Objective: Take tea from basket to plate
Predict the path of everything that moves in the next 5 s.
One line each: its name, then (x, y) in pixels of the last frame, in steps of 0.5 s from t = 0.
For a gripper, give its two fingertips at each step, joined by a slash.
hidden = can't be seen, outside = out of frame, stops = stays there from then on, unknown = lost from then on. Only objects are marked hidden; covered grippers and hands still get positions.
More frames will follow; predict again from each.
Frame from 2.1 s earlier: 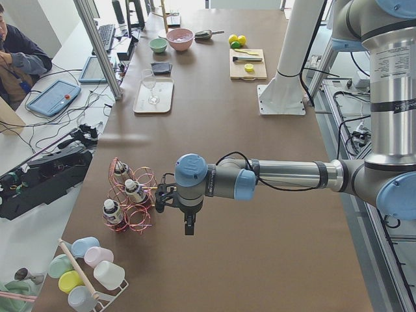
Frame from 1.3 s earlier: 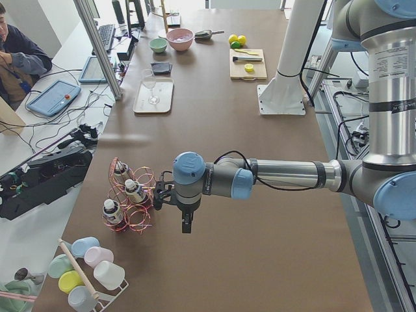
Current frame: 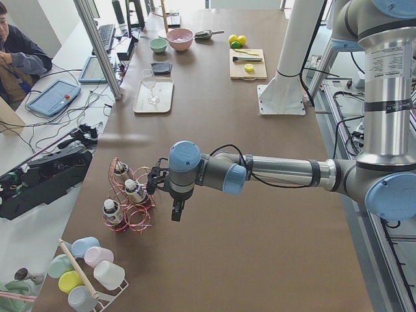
robot's left gripper: (177, 217)/(183, 194) (179, 219)/(184, 196) (176, 222)/(188, 201) (166, 228)/(188, 215) (152, 220)/(177, 212) (135, 202)/(161, 194) (114, 175)/(142, 171) (101, 163)/(128, 161) (98, 170)/(123, 168) (102, 174)/(126, 174) (104, 173)/(127, 173)

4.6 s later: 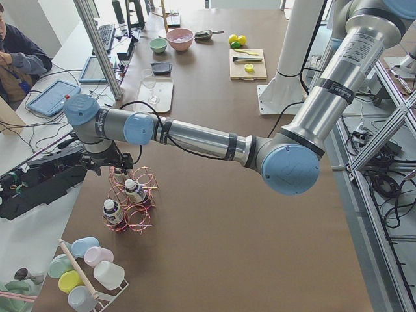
copper wire basket: (132, 198) (133, 198) (135, 199) (136, 199) (140, 182) (151, 162) (168, 141) (184, 119) (198, 101) (203, 97) (208, 94)
tea bottle with white cap: (124, 175) (126, 175) (127, 175) (129, 175) (133, 162) (144, 143) (160, 123) (177, 102) (191, 84) (195, 81) (199, 79)
tea bottle with white cap: (137, 194) (139, 194) (141, 194) (143, 194) (146, 178) (158, 158) (175, 138) (191, 116) (205, 98) (210, 94) (215, 91)
tea bottle with white cap: (114, 215) (116, 215) (118, 216) (120, 216) (124, 198) (137, 177) (156, 155) (175, 130) (190, 109) (195, 105) (198, 101)
robot's left gripper: (102, 174)/(126, 174) (105, 173)/(127, 173) (113, 174)/(119, 173) (113, 171)/(119, 171) (118, 155)/(124, 155) (140, 120)/(145, 120) (164, 95)/(169, 96) (181, 76)/(186, 76) (196, 67)/(201, 66) (204, 64)/(208, 64) (205, 61)/(210, 60)

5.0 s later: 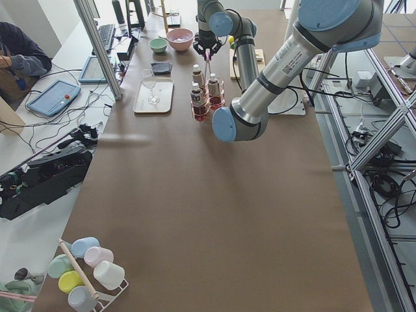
robot's right gripper: (207, 5)/outside (199, 11)/(196, 5) (188, 26)/(182, 22) (188, 40)/(181, 36) (187, 48)/(180, 44) (192, 54)/(184, 49) (197, 54)/(189, 50) (203, 61)/(194, 56) (208, 68)/(199, 62) (204, 66)/(195, 59) (200, 66)/(192, 59)

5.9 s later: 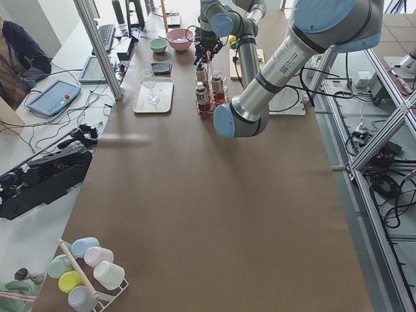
copper wire basket: (211, 92) (212, 92) (212, 92) (212, 92) (211, 92) (206, 91) (200, 89) (187, 100) (173, 117) (160, 134) (158, 158)
tea bottle with white cap: (202, 77) (202, 73) (203, 69) (199, 63) (190, 51) (175, 55) (158, 62) hidden hidden hidden hidden
tea bottle with white cap: (218, 88) (218, 88) (218, 88) (218, 88) (218, 88) (213, 87) (206, 86) (194, 97) (180, 114) (167, 131) (166, 155)
tea bottle with white cap: (203, 100) (203, 100) (203, 100) (203, 100) (203, 100) (198, 100) (191, 100) (178, 112) (161, 129) (147, 148) (144, 174)
robot's left gripper: (206, 61)/(210, 60) (206, 61)/(210, 61) (206, 61)/(210, 61) (206, 61)/(210, 61) (206, 61)/(210, 61) (200, 58)/(205, 58) (192, 57)/(196, 57) (178, 63)/(183, 62) (165, 78)/(170, 78) (150, 101)/(156, 101) (137, 128)/(143, 129)
robot's right gripper: (199, 68)/(195, 65) (199, 67)/(197, 65) (197, 56)/(195, 54) (189, 42)/(186, 41) (178, 31)/(175, 30) (161, 37)/(160, 35) (149, 49)/(148, 47) (145, 56)/(144, 53) (147, 60)/(146, 57) (148, 61)/(146, 58) (149, 60)/(146, 52)

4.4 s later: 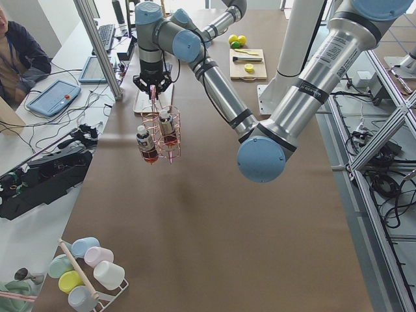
copper wire basket: (160, 131) (158, 155) (157, 179) (150, 199) (137, 212) (140, 211) (142, 210) (147, 211) stops
tea bottle with white cap: (168, 128) (166, 151) (164, 175) (158, 195) (146, 207) (148, 207) (150, 206) (155, 207) stops
tea bottle with white cap: (147, 144) (144, 170) (141, 197) (133, 218) (118, 230) (120, 229) (122, 228) (128, 230) stops
robot's left gripper: (152, 98)/(157, 98) (138, 125)/(144, 125) (136, 152)/(142, 152) (127, 177)/(134, 177) (122, 191)/(129, 191) (122, 191)/(129, 191) (122, 189)/(129, 189) (122, 188)/(129, 188) (123, 188)/(130, 188) (114, 182)/(136, 181) (118, 183)/(146, 177)
robot's right gripper: (147, 61)/(146, 58) (149, 61)/(146, 53) (155, 48)/(153, 40) (173, 35)/(172, 26) (189, 29)/(186, 21) (201, 14)/(199, 7) (210, 6)/(210, 1) stops

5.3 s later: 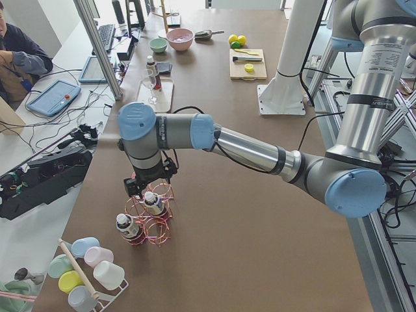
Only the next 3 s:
robot's left gripper: (153, 203)/(176, 187) (180, 225)/(193, 201) (187, 238)/(197, 213) (194, 243)/(202, 218) (193, 239)/(195, 214) stops

